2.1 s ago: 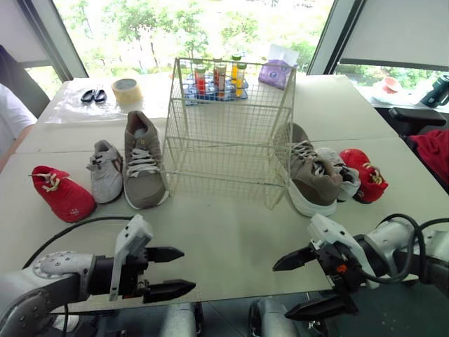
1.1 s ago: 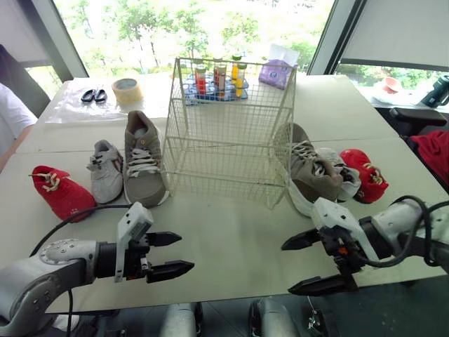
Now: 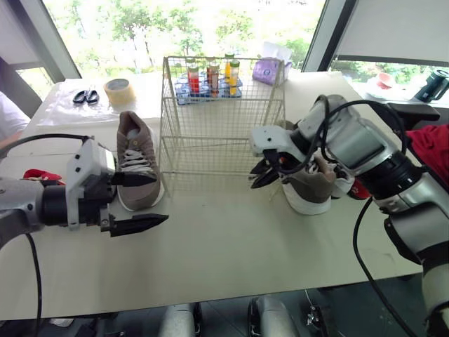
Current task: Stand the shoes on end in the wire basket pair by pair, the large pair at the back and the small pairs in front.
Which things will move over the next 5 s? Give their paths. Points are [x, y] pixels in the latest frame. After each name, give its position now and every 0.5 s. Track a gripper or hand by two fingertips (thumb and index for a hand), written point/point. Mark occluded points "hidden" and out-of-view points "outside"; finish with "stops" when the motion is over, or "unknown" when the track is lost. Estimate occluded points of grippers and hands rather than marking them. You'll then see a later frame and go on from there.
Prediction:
large grey-brown sneaker: [302, 168] [300, 167] [302, 168] [304, 169] [304, 169] [302, 168] [300, 168] [318, 129] [375, 33] [314, 18] [255, 41]
left gripper: [157, 180]/[169, 216] [159, 175]/[170, 209] [168, 169]/[180, 202] [178, 164]/[189, 195] [201, 179]/[212, 210] [224, 207]/[237, 238] [219, 208]/[233, 237] [207, 172]/[220, 193] [184, 82]/[192, 83] [155, 13]/[161, 7] [163, 32]/[171, 27]
right gripper: [249, 173]/[250, 187] [250, 165]/[248, 173] [268, 125]/[259, 142] [287, 86]/[270, 111] [321, 101]/[294, 123] [343, 163]/[312, 170] [320, 167]/[302, 171] [339, 124]/[328, 127] [404, 21]/[394, 27] [357, 7]/[351, 13] [303, 18]/[297, 35]

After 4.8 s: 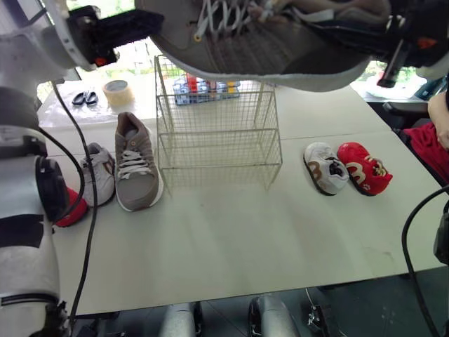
large grey-brown sneaker: [263, 34] [244, 52] [238, 28] [231, 5] [254, 11] [260, 22] [261, 25] [256, 27] [249, 30] [243, 34] [252, 33]
left gripper: [158, 24]/[165, 18] [171, 45]/[180, 40] [178, 28]/[184, 22] [185, 12]/[187, 4] [209, 27]/[213, 17] [214, 42]/[220, 32] [218, 54]/[224, 44] [201, 77]/[212, 75] [178, 104]/[196, 111] [154, 131]/[180, 147] [172, 132]/[195, 148]
right gripper: [309, 18]/[303, 27] [293, 19]/[289, 48] [295, 10]/[298, 26] [298, 2]/[307, 4] [294, 0]/[303, 0] [297, 0]/[307, 0] [295, 0]/[303, 0] [285, 6]/[285, 15] [273, 14]/[263, 35] [261, 22]/[242, 54] [283, 19]/[262, 42]

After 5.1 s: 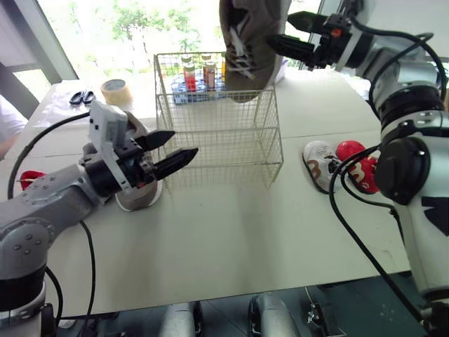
white wire basket: [218, 122] [220, 122] [221, 123] [221, 123] [220, 121] [225, 121] [229, 121] stops
large grey-brown sneaker: [253, 34] [222, 72] [221, 73] [221, 73] [220, 72] [232, 68] [247, 67] [254, 70] stops
left gripper: [175, 132]/[199, 148] [179, 134]/[201, 150] [170, 129]/[193, 144] [164, 120]/[188, 135] [162, 115]/[186, 131] [167, 120]/[191, 137] [174, 126]/[196, 142] [175, 126]/[197, 143] [175, 125]/[196, 141] [153, 129]/[171, 153] [181, 181]/[193, 214]
right gripper: [287, 18]/[265, 39] [295, 12]/[272, 29] [258, 30]/[232, 56] [241, 36]/[209, 61] [228, 44]/[209, 59] [242, 49]/[232, 59] [258, 52]/[250, 61] [268, 56]/[255, 65] [307, 63]/[261, 81] [293, 122]/[276, 154] [274, 149]/[275, 178]

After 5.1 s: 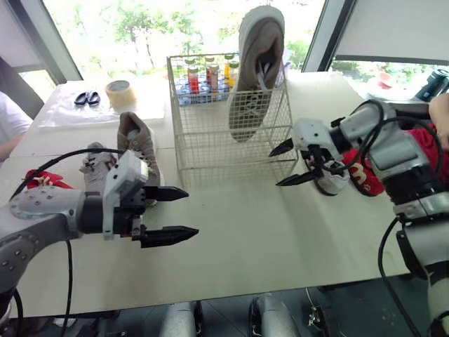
white wire basket: [232, 123] [229, 124] [224, 126] [221, 128] [220, 130] [224, 130] [226, 129] [229, 128] [231, 127] stops
large grey-brown sneaker: [140, 162] [138, 163] [136, 164] [136, 163] [139, 162] [141, 161] [141, 160] [143, 159] [126, 99] [134, 27] [177, 10]
left gripper: [189, 195]/[199, 230] [189, 187]/[202, 219] [190, 180]/[204, 211] [191, 178]/[206, 208] [190, 177]/[206, 207] [123, 104]/[132, 115] [109, 102]/[118, 104] [121, 132]/[134, 129] [94, 76]/[110, 73] [100, 13]/[115, 12] [155, 2]/[169, 1]
right gripper: [269, 156]/[275, 185] [263, 166]/[263, 175] [255, 168]/[255, 179] [251, 164]/[253, 182] [242, 153]/[250, 187] [268, 126]/[272, 167] [278, 152]/[281, 199] [281, 166]/[280, 213] [294, 145]/[288, 188] [316, 118]/[306, 158] [336, 108]/[323, 144]
human hand on the right: [448, 142]/[447, 150] [448, 141]/[446, 151] [447, 140]/[444, 150] [439, 138]/[434, 143] [425, 132]/[414, 127] outside [393, 116]/[395, 126] [394, 117]/[397, 128] [392, 118]/[395, 128] stops

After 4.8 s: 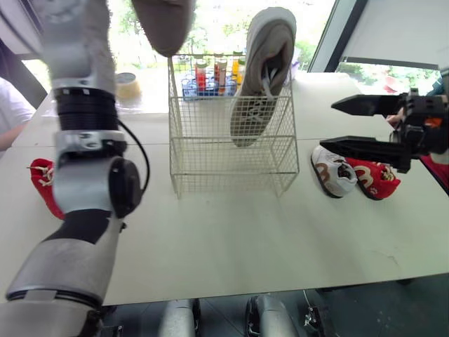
large grey-brown sneaker: [262, 76] [262, 76] [262, 77] [262, 78] [261, 79] [259, 82] [259, 83] [259, 84] [256, 81] stops
large grey-brown sneaker: [160, 0] [196, 21] [200, 55] [200, 76] [195, 78] [193, 81] [193, 82] [194, 83] [189, 82] [186, 80] [184, 80]
small white shoe: [334, 171] [334, 171] [333, 171] [333, 171] [332, 171] [330, 171] [330, 172] [330, 170] [390, 75] [354, 8] [286, 3]
left gripper: [133, 0]/[147, 0] [179, 4]/[194, 1] [185, 49]/[200, 46] [175, 82]/[195, 83] [171, 110]/[200, 120] [219, 156]/[244, 174] [228, 179]/[252, 203] [224, 198]/[246, 227] [186, 138]/[202, 158] [162, 42]/[175, 54] [163, 7]/[174, 17]
right gripper: [330, 106]/[319, 143] [343, 111]/[328, 147] [334, 114]/[320, 148] [324, 117]/[311, 146] [331, 128]/[311, 148] [364, 156]/[330, 165] [357, 168]/[324, 174] [339, 172]/[315, 177] [386, 76]/[373, 80] [336, 18]/[323, 26] [279, 17]/[272, 24]

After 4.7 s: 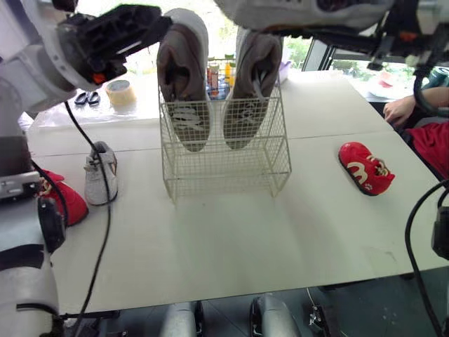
small white shoe: [302, 4] [275, 2] [248, 1] [221, 0] [229, 11] [246, 22] [268, 61] [269, 103] [257, 122] [253, 126] [256, 126]
left gripper: [160, 9]/[173, 21] [165, 6]/[175, 14] [170, 3]/[178, 7] [175, 0]/[181, 0] [203, 19]/[210, 11] [221, 60]/[229, 54] [208, 122]/[224, 129] [192, 151]/[213, 163] [189, 151]/[209, 162] [161, 130]/[185, 141] [104, 96]/[123, 105]
right gripper: [277, 21]/[263, 30] [279, 14]/[278, 20] [282, 7]/[293, 10] [284, 0]/[309, 0] [281, 0]/[298, 0] [288, 0]/[297, 0] [285, 40]/[283, 48] [272, 83]/[262, 101] [272, 87]/[261, 113] [296, 67]/[287, 98] [295, 95]/[296, 132]

